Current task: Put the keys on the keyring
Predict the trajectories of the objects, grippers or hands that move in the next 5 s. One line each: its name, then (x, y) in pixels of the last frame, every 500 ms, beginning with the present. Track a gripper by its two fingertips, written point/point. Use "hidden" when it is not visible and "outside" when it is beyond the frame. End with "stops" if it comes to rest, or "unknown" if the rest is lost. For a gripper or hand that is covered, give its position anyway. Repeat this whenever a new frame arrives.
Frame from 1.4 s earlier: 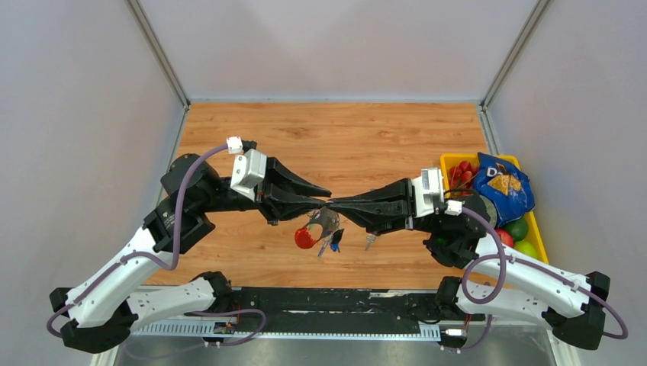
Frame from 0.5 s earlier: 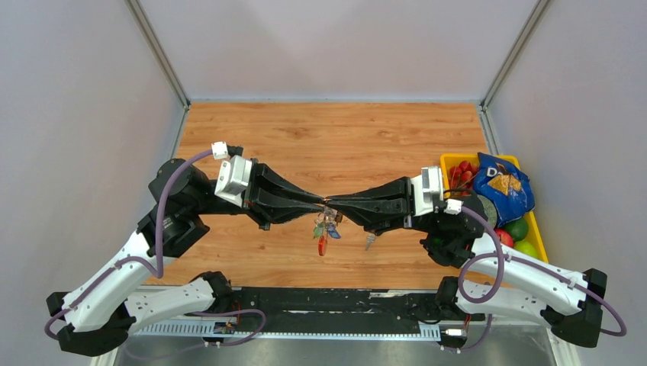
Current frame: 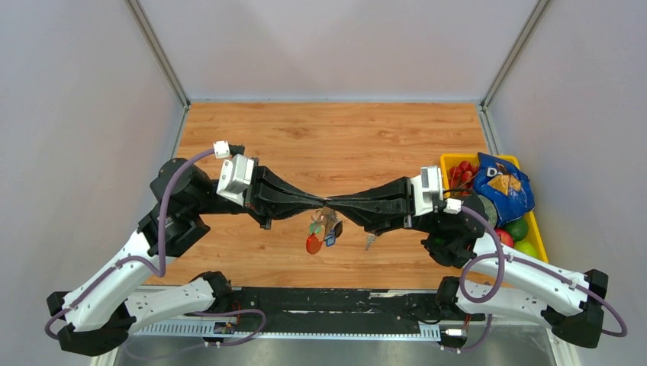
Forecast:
keyring bunch with red tag: (323, 228) (320, 228) (317, 228) (314, 230) (313, 233) (321, 237) (339, 245) (361, 234) (378, 224) (388, 230) (387, 228)
robot's left gripper: (324, 204)/(324, 204) (325, 201)/(325, 201) (315, 203)/(315, 203) (312, 211)/(312, 211) (311, 212)/(311, 212) (309, 210)/(310, 215) (304, 195)/(307, 214) (331, 195)/(334, 211) (349, 204)/(357, 217) (366, 224)/(373, 234) (369, 222)/(376, 230)
robot's right gripper: (327, 200)/(327, 200) (327, 205)/(328, 196) (334, 200)/(338, 181) (319, 211)/(320, 194) (316, 214)/(316, 204) (317, 213)/(317, 213) (343, 225)/(343, 225) (368, 221)/(368, 221) (393, 195)/(393, 195) (397, 201)/(397, 201) (397, 203)/(397, 203)

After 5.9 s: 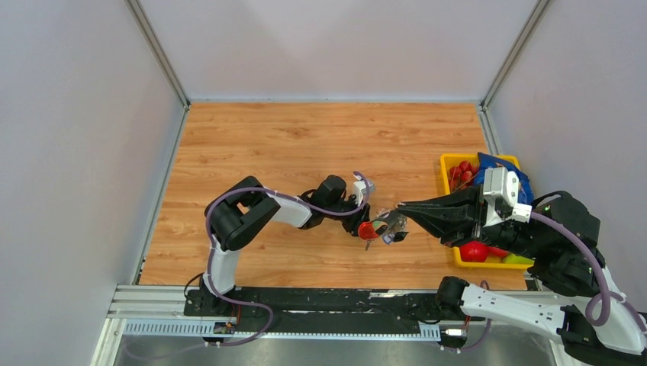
keyring bunch with red tag: (384, 225) (384, 228) (384, 230) (383, 230) (370, 244) (352, 254) (340, 252) (327, 251) (317, 253) (312, 256) (309, 257)
black-headed key: (372, 237) (370, 238) (370, 234) (376, 218) (354, 221) (329, 227) (309, 237) (306, 240) (302, 242) (298, 243) (296, 244)
robot's left gripper: (371, 230)/(376, 236) (373, 234)/(376, 237) (374, 237)/(374, 237) (377, 216)/(377, 216) (356, 211)/(356, 211) (329, 218)/(329, 218) (309, 227)/(309, 227) (302, 230)/(302, 230) (301, 232)/(301, 232) (298, 234)/(298, 234) (295, 235)/(295, 235)
robot's right gripper: (396, 206)/(396, 206) (395, 208)/(395, 208) (393, 207)/(393, 207) (393, 207)/(393, 207) (382, 221)/(382, 221) (365, 237)/(365, 237) (348, 232)/(348, 232) (331, 227)/(331, 227) (318, 229)/(318, 229) (312, 232)/(312, 232) (307, 233)/(307, 233)

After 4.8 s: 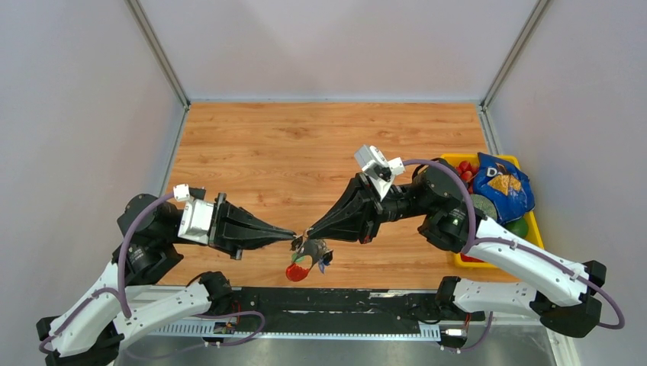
robot's right gripper: (308, 233)/(308, 233) (305, 234)/(305, 234) (302, 236)/(302, 236) (307, 238)/(307, 238) (307, 237)/(307, 237) (303, 234)/(303, 234) (299, 234)/(299, 234) (300, 232)/(300, 232) (301, 236)/(301, 236) (297, 234)/(297, 234) (294, 233)/(294, 233)

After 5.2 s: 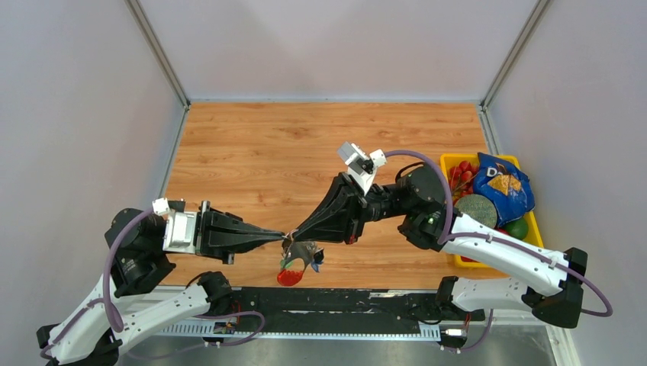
keyring bunch with red tag: (299, 260) (295, 262) (296, 265) (294, 273) (299, 283) (310, 284) (322, 285) (349, 285) (351, 267) (339, 248) (324, 237)
black-headed key: (286, 245) (287, 246) (285, 246) (285, 251) (295, 256) (308, 258) (327, 262) (354, 259) (355, 238) (344, 218) (333, 207)
robot's left gripper: (285, 235)/(285, 235) (285, 235)/(285, 235) (284, 235)/(284, 235) (289, 240)/(289, 240) (301, 244)/(301, 244) (316, 240)/(316, 241) (334, 217)/(328, 237) (318, 183)/(318, 209) (315, 189)/(311, 215) (328, 199)/(325, 213) (323, 204)/(320, 216)
robot's right gripper: (293, 234)/(293, 234) (290, 237)/(290, 237) (288, 241)/(288, 241) (286, 251)/(286, 251) (293, 262)/(293, 262) (305, 262)/(305, 262) (323, 264)/(323, 264) (364, 271)/(364, 271) (349, 242)/(349, 242) (335, 219)/(335, 219) (327, 211)/(327, 211)

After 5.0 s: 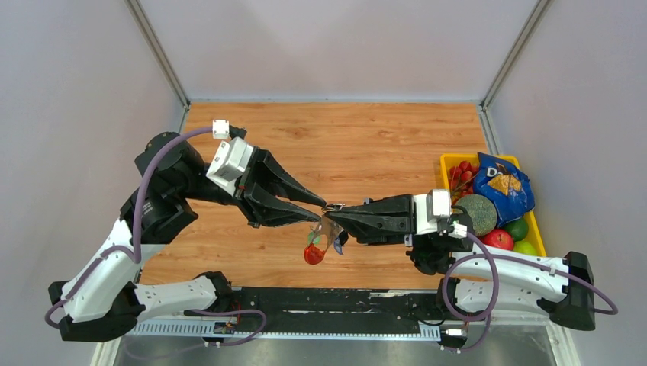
keyring bunch with red tag: (325, 237) (320, 236) (314, 237) (313, 237) (312, 235) (307, 230) (307, 228) (306, 227) (306, 225) (311, 222) (315, 226)
black-headed key: (334, 207) (332, 207) (327, 209) (325, 208) (322, 206) (322, 204) (321, 198) (319, 197) (319, 196) (322, 194) (330, 199)
robot's left gripper: (323, 204)/(320, 216) (321, 203)/(319, 216) (319, 201)/(316, 214) (316, 205)/(315, 210) (316, 202)/(314, 211) (315, 203)/(315, 204) (313, 201)/(313, 201) (313, 197)/(313, 201) (312, 193)/(311, 201) (308, 187)/(307, 203) (304, 189)/(303, 207)
robot's right gripper: (327, 211)/(327, 211) (326, 210)/(326, 210) (319, 213)/(319, 213) (317, 212)/(317, 212) (314, 209)/(314, 209) (313, 208)/(313, 208) (310, 206)/(310, 206) (310, 203)/(310, 203) (312, 199)/(312, 199) (316, 195)/(316, 195) (332, 205)/(332, 205)

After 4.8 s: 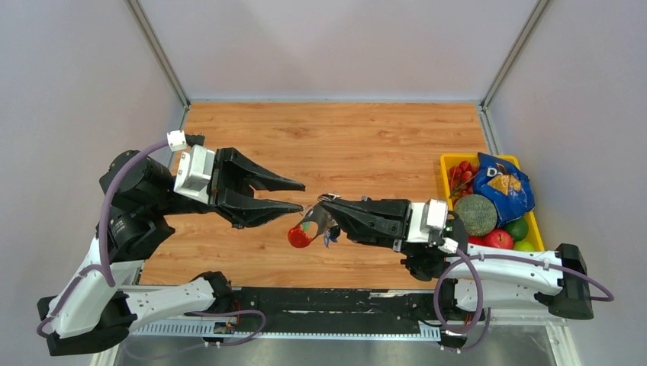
robot's left gripper: (304, 186)/(304, 205) (314, 194)/(312, 207) (321, 197)/(320, 204) (314, 199)/(313, 206) (313, 197)/(312, 205) (314, 196)/(313, 203) (315, 199)/(314, 205) (316, 201)/(316, 202) (317, 198)/(317, 198) (319, 193)/(319, 193) (323, 198)/(323, 198)
robot's right gripper: (323, 200)/(323, 200) (331, 207)/(331, 207) (325, 205)/(325, 205) (314, 207)/(314, 207) (314, 207)/(314, 207) (314, 207)/(314, 207) (314, 207)/(314, 207) (314, 207)/(314, 207) (315, 203)/(315, 202) (339, 195)/(343, 186) (338, 195)/(342, 184)

